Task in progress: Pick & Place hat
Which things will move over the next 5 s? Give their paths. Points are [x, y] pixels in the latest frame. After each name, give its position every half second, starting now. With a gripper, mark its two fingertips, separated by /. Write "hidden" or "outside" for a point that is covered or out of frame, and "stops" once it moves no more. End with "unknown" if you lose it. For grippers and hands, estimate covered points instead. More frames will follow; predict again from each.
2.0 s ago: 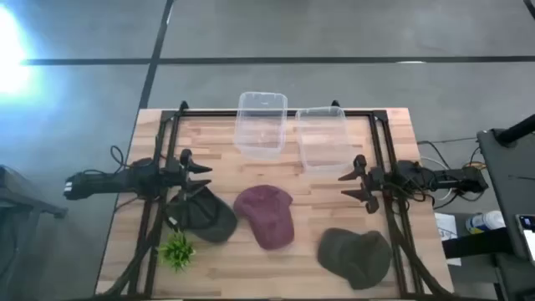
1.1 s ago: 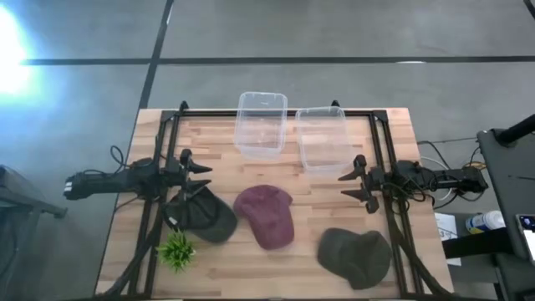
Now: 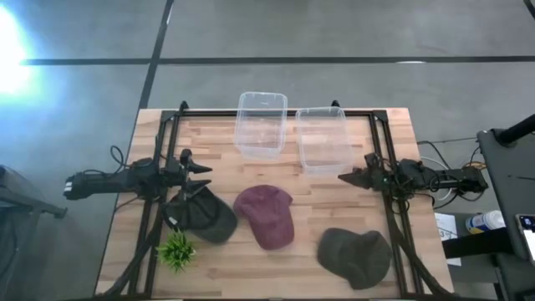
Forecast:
maroon cap: [266, 215] [266, 215] [266, 215] [266, 215] [266, 215] [266, 215] [266, 215] [262, 207] [256, 192] [257, 190] [267, 206]
robot's right gripper: [342, 177]/[338, 177] [326, 179]/[327, 181] [307, 220]/[315, 219] [288, 222]/[296, 220] [284, 240]/[292, 237] [289, 250]/[297, 253] [278, 247]/[285, 249] [267, 230]/[273, 232] [267, 216]/[273, 217] [273, 221]/[273, 221] [295, 192]/[295, 192]

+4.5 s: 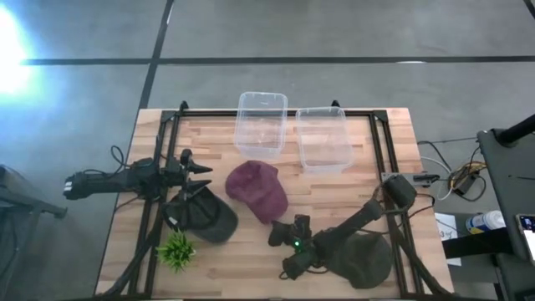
maroon cap: [257, 190] [267, 206] [276, 222] [286, 238] [286, 238] [286, 238] [286, 238] [278, 236] [270, 233] [262, 230] [262, 230]
robot's right gripper: [273, 221]/[273, 221] [295, 192]/[295, 192] [295, 202]/[296, 200] [280, 212]/[284, 203] [285, 203]/[287, 193] [295, 226]/[290, 214] [270, 246]/[262, 236] [249, 229]/[251, 218] [256, 210]/[263, 200] [291, 223]/[300, 219] [293, 209]/[300, 207]

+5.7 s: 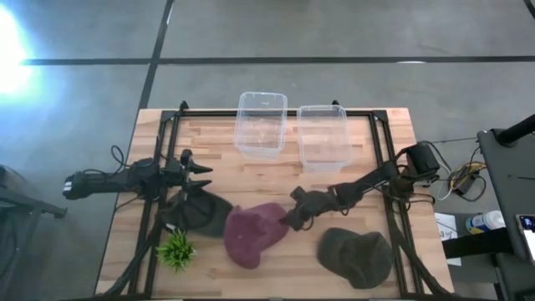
maroon cap: [254, 233] [243, 237] [241, 240] [266, 156] [277, 109] [267, 117] [259, 124] stops
robot's left gripper: [212, 172]/[212, 181] [212, 172]/[212, 182] [213, 172]/[212, 182] [213, 172]/[212, 182] [213, 172]/[212, 182] [213, 172]/[212, 182] [213, 172]/[212, 182] [213, 172]/[212, 182] [213, 172]/[212, 182] [211, 173]/[208, 177] [212, 161]/[211, 160]
robot's right gripper: [278, 222]/[282, 218] [260, 228]/[264, 224] [255, 236]/[255, 236] [283, 162]/[283, 162] [275, 117]/[275, 117] [260, 116]/[266, 114] [255, 191]/[259, 182] [224, 213]/[229, 207] [224, 213]/[229, 205] [262, 217]/[267, 209] [287, 211]/[293, 205]

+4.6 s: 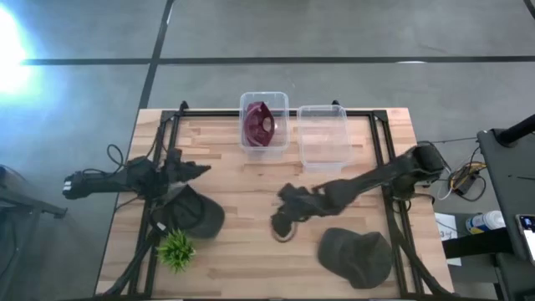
black cap: [188, 213] [188, 213] [188, 213] [188, 213] [188, 215] [193, 220] [229, 205] [253, 197] [260, 199] [274, 187] [299, 151]
small green plant: [176, 252] [176, 252] [176, 252] [176, 252] [176, 252] [177, 257] [182, 260] stops
robot's left gripper: [211, 168]/[208, 169] [215, 168]/[213, 166] [213, 196]/[213, 205] [217, 197]/[215, 206] [216, 204]/[213, 212] [215, 209]/[215, 209] [242, 174]/[242, 174] [258, 176]/[258, 176] [264, 175]/[264, 175] [262, 180]/[263, 184] [243, 180]/[246, 194]
robot's right gripper: [272, 216]/[278, 209] [290, 209]/[296, 204] [296, 210]/[302, 204] [296, 211]/[302, 205] [297, 213]/[302, 206] [299, 221]/[303, 213] [289, 201]/[293, 195] [285, 197]/[291, 191] [282, 200]/[288, 194] [289, 193]/[289, 192] [315, 165]/[315, 165]

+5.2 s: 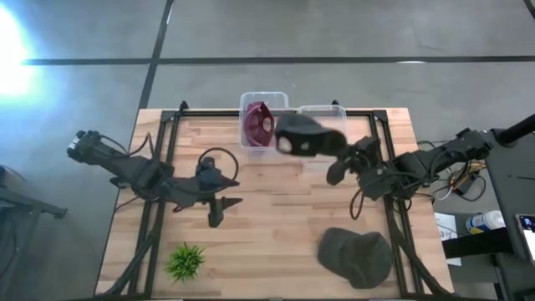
black cap: [309, 137] [316, 140] [323, 142] stops
dark gray cap: [355, 258] [355, 258] [355, 258] [355, 258] [355, 258] [353, 257] [340, 257] [328, 256] [316, 253] [311, 249] [308, 248]
robot's left gripper: [239, 183]/[242, 197] [235, 186]/[240, 199] [233, 190]/[240, 200] [234, 192]/[240, 201] [239, 195]/[245, 204] [283, 221]/[286, 228] [297, 232]/[301, 242] [290, 219]/[296, 228] [279, 231]/[285, 236] stops
robot's right gripper: [331, 142]/[331, 141] [350, 140]/[350, 140] [346, 143]/[349, 142] [325, 155]/[332, 150] [339, 218]/[346, 213] [357, 254]/[365, 250] [347, 255]/[354, 250] [324, 249]/[329, 244] [308, 243]/[313, 239] [302, 236]/[306, 233] [308, 253]/[312, 249]

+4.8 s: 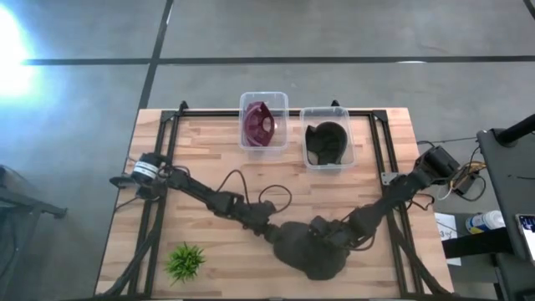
dark gray cap: [311, 249] [303, 247] [299, 238] [299, 183] [302, 133] [316, 106] [321, 99] [322, 101] [322, 103] [323, 107] [336, 111]
robot's left gripper: [279, 236]/[284, 241] [281, 233]/[287, 238] [283, 237]/[285, 239] [293, 206]/[293, 206] [287, 147]/[287, 147] [290, 119]/[290, 119] [288, 112]/[288, 112] [286, 107]/[286, 107] [288, 111]/[288, 112] [291, 118]/[291, 118] [293, 131]/[294, 136]
robot's right gripper: [310, 252]/[314, 248] [293, 249]/[297, 245] [295, 241]/[298, 237] [326, 203]/[327, 199] [329, 188]/[331, 185] [321, 166]/[325, 164] [330, 144]/[331, 140] [321, 136]/[321, 132] [314, 131]/[314, 127] [305, 135]/[305, 133] [309, 132]/[309, 132]

